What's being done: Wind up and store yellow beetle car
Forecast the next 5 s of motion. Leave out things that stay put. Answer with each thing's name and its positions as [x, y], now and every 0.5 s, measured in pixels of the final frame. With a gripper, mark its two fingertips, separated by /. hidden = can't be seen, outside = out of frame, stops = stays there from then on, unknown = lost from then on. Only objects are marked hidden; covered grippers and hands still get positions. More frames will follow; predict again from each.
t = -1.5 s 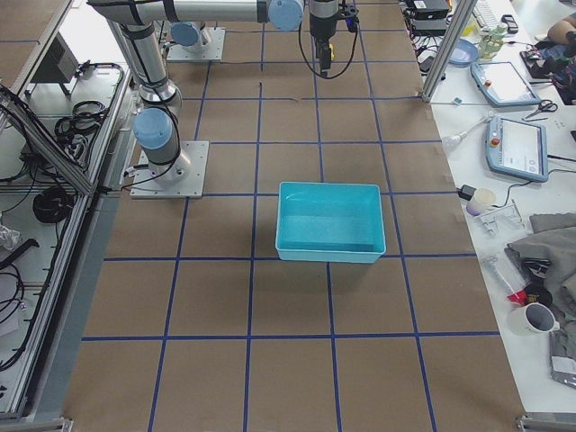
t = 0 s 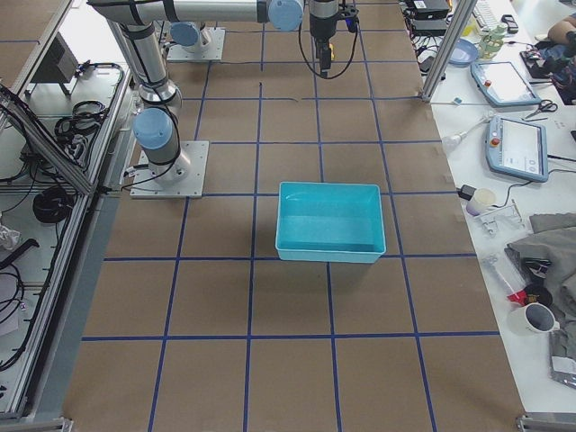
robot's left gripper: outside outside outside [336, 13]/[324, 20] [339, 33]/[323, 37] [339, 43]/[323, 46] [339, 50]/[324, 51] [338, 52]/[326, 53] [335, 53]/[326, 53] [334, 51]/[325, 52] [333, 48]/[325, 48]

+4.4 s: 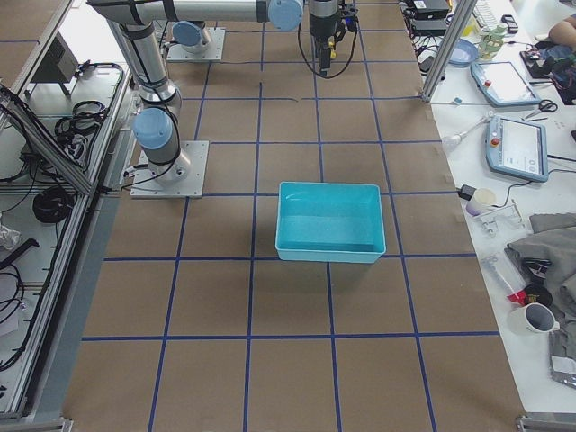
yellow toy beetle car: [330, 52] [330, 48] hidden hidden hidden hidden hidden [329, 58] [332, 84] [337, 133] [341, 180]
robot's left gripper: [334, 52]/[326, 52] [333, 48]/[325, 49] [332, 45]/[324, 45] [331, 43]/[323, 43] [330, 40]/[322, 40] [330, 37]/[322, 37] [330, 35]/[321, 35] [335, 31]/[318, 32] [336, 30]/[319, 31] [336, 16]/[321, 20] outside/[322, 5]

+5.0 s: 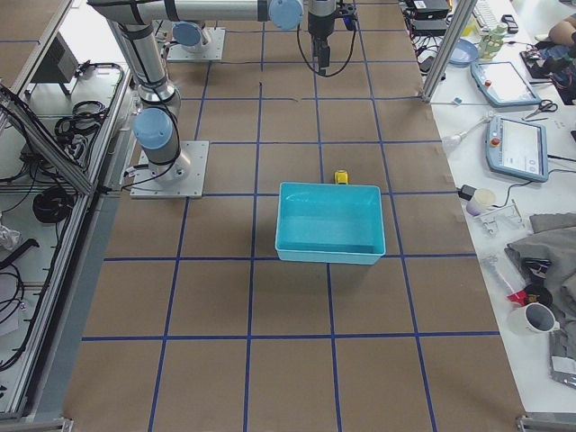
yellow toy beetle car: [341, 180] [341, 180] [341, 180] [341, 180] [341, 180] [341, 180] [341, 180] [341, 180] [344, 174] [348, 167] [351, 161]
robot's left gripper: [335, 0]/[322, 5] outside outside outside stops
robot's right gripper: [317, 59]/[322, 75] [315, 63]/[325, 79] [310, 79]/[332, 91] [310, 109]/[336, 115] [314, 141]/[340, 142] [324, 163]/[349, 163] [334, 177]/[359, 177] [331, 180]/[354, 181] [337, 182]/[349, 182] [340, 176]/[352, 176] [344, 157]/[357, 158]

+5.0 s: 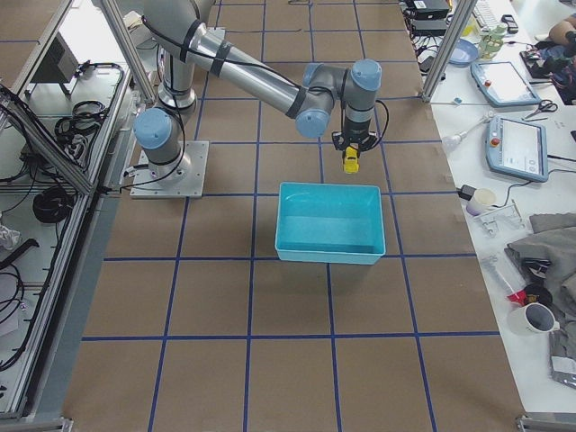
yellow toy beetle car: [351, 160] [339, 178] [326, 195] [318, 212] [314, 223] [314, 225] stops
robot's right gripper: [344, 158]/[357, 158] [341, 165]/[355, 167] [324, 185]/[338, 188] [310, 210]/[323, 212] [307, 222]/[320, 223] [305, 222]/[322, 224] [302, 218]/[328, 222] [308, 196]/[337, 200] [312, 150]/[344, 152] [301, 122]/[334, 126] [307, 88]/[337, 94]

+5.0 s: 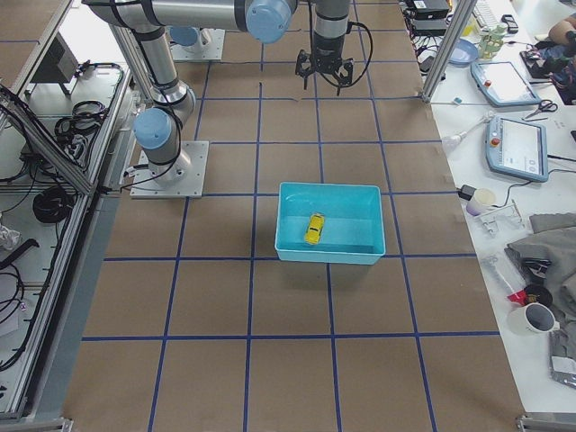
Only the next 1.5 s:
robot's right gripper: [307, 89]/[337, 95] [311, 59]/[332, 71] [316, 49]/[327, 64] [322, 53]/[325, 70]

